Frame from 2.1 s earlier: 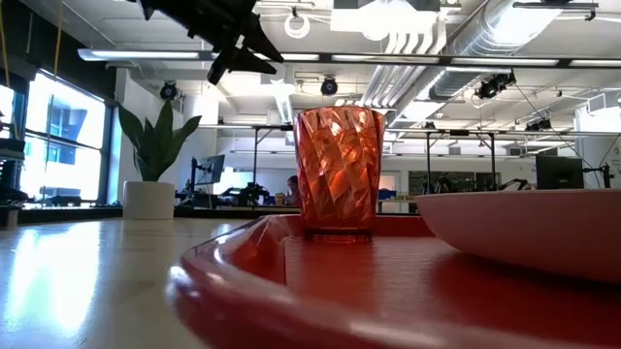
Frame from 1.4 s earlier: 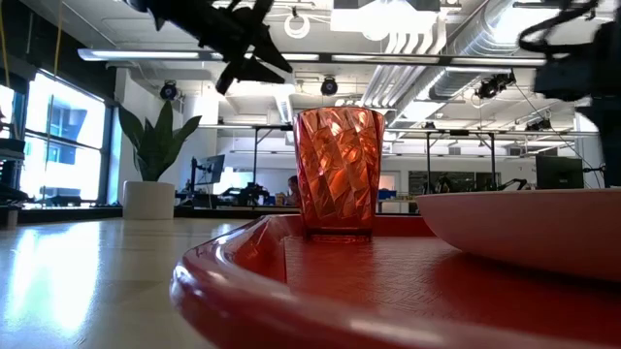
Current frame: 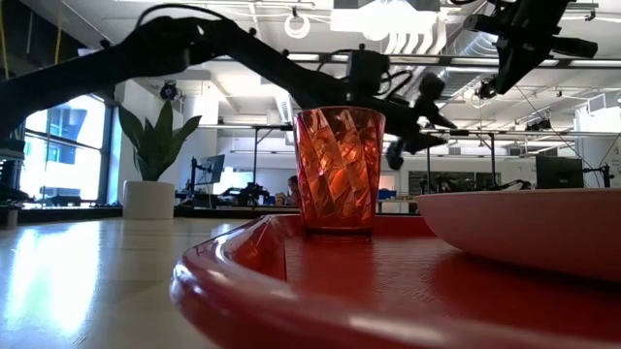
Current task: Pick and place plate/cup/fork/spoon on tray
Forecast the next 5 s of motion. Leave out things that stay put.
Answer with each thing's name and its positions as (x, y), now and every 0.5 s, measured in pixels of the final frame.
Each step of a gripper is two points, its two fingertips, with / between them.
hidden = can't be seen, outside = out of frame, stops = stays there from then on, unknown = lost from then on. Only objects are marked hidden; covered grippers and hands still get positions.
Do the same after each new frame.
robot's left gripper: (448, 139)/(456, 126) (464, 176)/(476, 169) (409, 61)/(417, 51) (349, 28)/(356, 20) (316, 41)/(323, 33) (298, 61)/(305, 52) stops
robot's right gripper: (500, 93)/(500, 93) (501, 96)/(501, 96) (495, 109)/(498, 109) (459, 157)/(466, 156) (478, 190)/(485, 189) (488, 227)/(496, 227) (486, 231)/(486, 231) (478, 226)/(478, 226) (469, 216)/(469, 216) (467, 214)/(475, 218) (427, 178)/(431, 179)

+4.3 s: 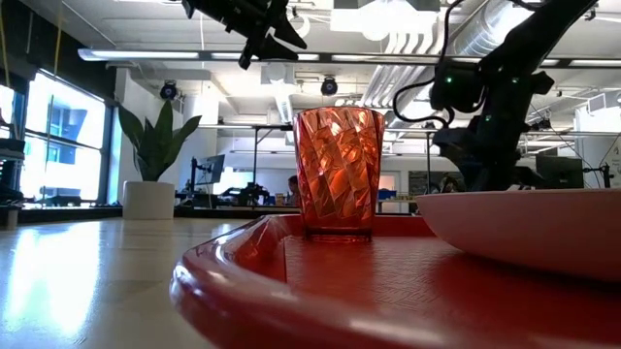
red-handled fork: hidden hidden hidden hidden hidden (517, 158) (547, 165) (597, 176) hidden hidden hidden
robot's left gripper: (299, 58)/(306, 48) (299, 58)/(306, 48) (301, 56)/(308, 47) (300, 55)/(307, 46) (302, 53)/(309, 44) (303, 52)/(310, 42) (305, 48)/(313, 38) (309, 43)/(317, 32) (310, 41)/(318, 30) (315, 34)/(323, 22) (319, 31)/(328, 17)
robot's right gripper: (469, 216)/(472, 217) (440, 193)/(446, 196) (434, 183)/(442, 181) (448, 219)/(460, 217) (457, 229)/(458, 229) (458, 173)/(458, 173) (570, 157)/(570, 157) outside outside outside outside

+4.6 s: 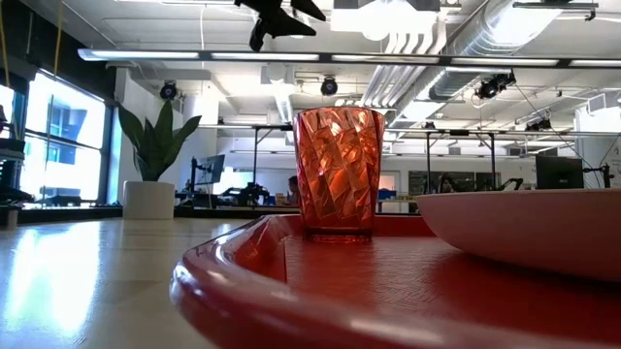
red plastic tray: (432, 281) (432, 281) (432, 281) (432, 281) (433, 282) (434, 283) (434, 283) (395, 284) (351, 283) (343, 272) (339, 252)
orange faceted cup: (339, 172) (339, 172) (339, 172) (339, 172) (340, 172) (340, 172) (340, 172) (333, 172) (326, 172) (314, 175) (282, 179)
pink plate: (557, 232) (552, 232) (547, 233) (547, 233) (549, 233) (550, 233) (550, 233) (539, 234) (511, 238) (472, 234) (405, 223)
robot's left gripper: (316, 33)/(325, 20) (313, 41)/(323, 27) (239, 101)/(251, 93) (252, 190)/(265, 174) (275, 234)/(287, 217) (278, 230)/(281, 226) (276, 235)/(286, 222) (272, 241)/(278, 235) (267, 245)/(272, 241) (253, 241)/(256, 239) (216, 229)/(220, 227)
robot's right gripper: outside outside outside (571, 111)/(585, 123) (553, 115)/(569, 126) (551, 117)/(566, 128) (548, 113)/(563, 125) (546, 111)/(562, 123) (536, 102)/(551, 115) (530, 97)/(545, 110) (527, 105)/(542, 117)

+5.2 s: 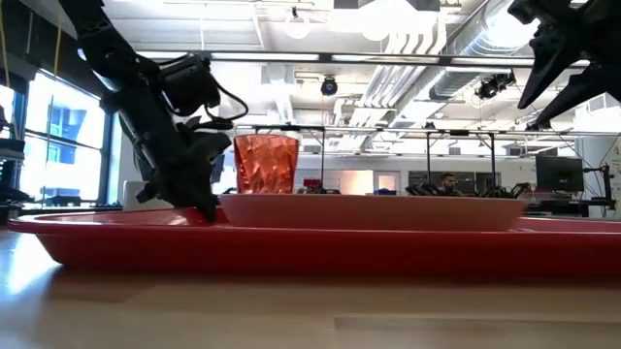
red plastic tray: (335, 243) (324, 240) (317, 238) stops
orange faceted cup: (266, 180) (251, 182) (243, 183) stops
pink plate: (372, 219) (333, 217) (309, 216) stops
robot's left gripper: (208, 224)/(212, 222) (193, 220)/(197, 218) (190, 221)/(195, 218) (186, 218)/(197, 211) (197, 167)/(209, 154) (210, 106)/(219, 93) (218, 59)/(227, 45) (229, 24)/(232, 17) outside outside outside
robot's right gripper: (522, 109)/(537, 121) (517, 117)/(532, 128) (509, 121)/(524, 131) (503, 127)/(518, 136) (497, 124)/(510, 134) (441, 94)/(451, 105) (402, 37)/(408, 50) outside/(397, 3) outside outside outside

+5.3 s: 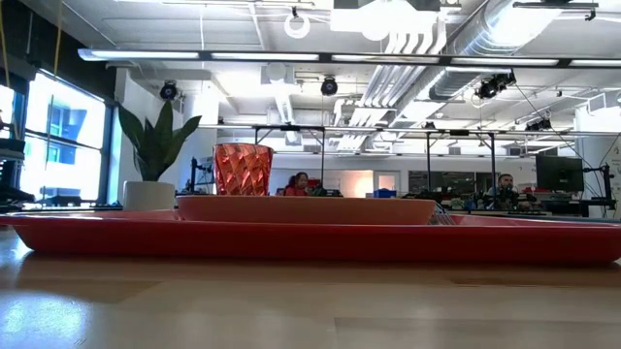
robot's left gripper: outside outside (245, 7)/(245, 7) outside (173, 10)/(173, 10) (176, 33)/(176, 33) (156, 29)/(156, 29) (159, 54)/(159, 54) (155, 61)/(155, 61) (164, 60)/(164, 60) (168, 64)/(168, 64)
robot's right gripper: outside outside outside outside outside outside outside (506, 4)/(506, 4) outside outside outside

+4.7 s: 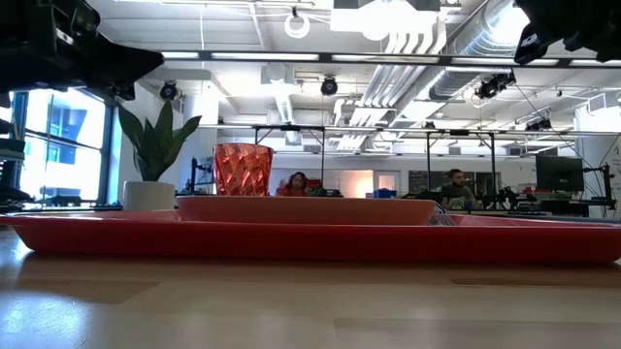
robot's left gripper: (165, 60)/(165, 60) (164, 64)/(164, 64) (160, 63)/(160, 63) (151, 59)/(151, 59) (149, 48)/(149, 48) (148, 34)/(148, 34) stops
robot's right gripper: outside outside (503, 20)/(503, 20) (502, 31)/(502, 31) (494, 47)/(494, 47) (491, 79)/(491, 79) stops

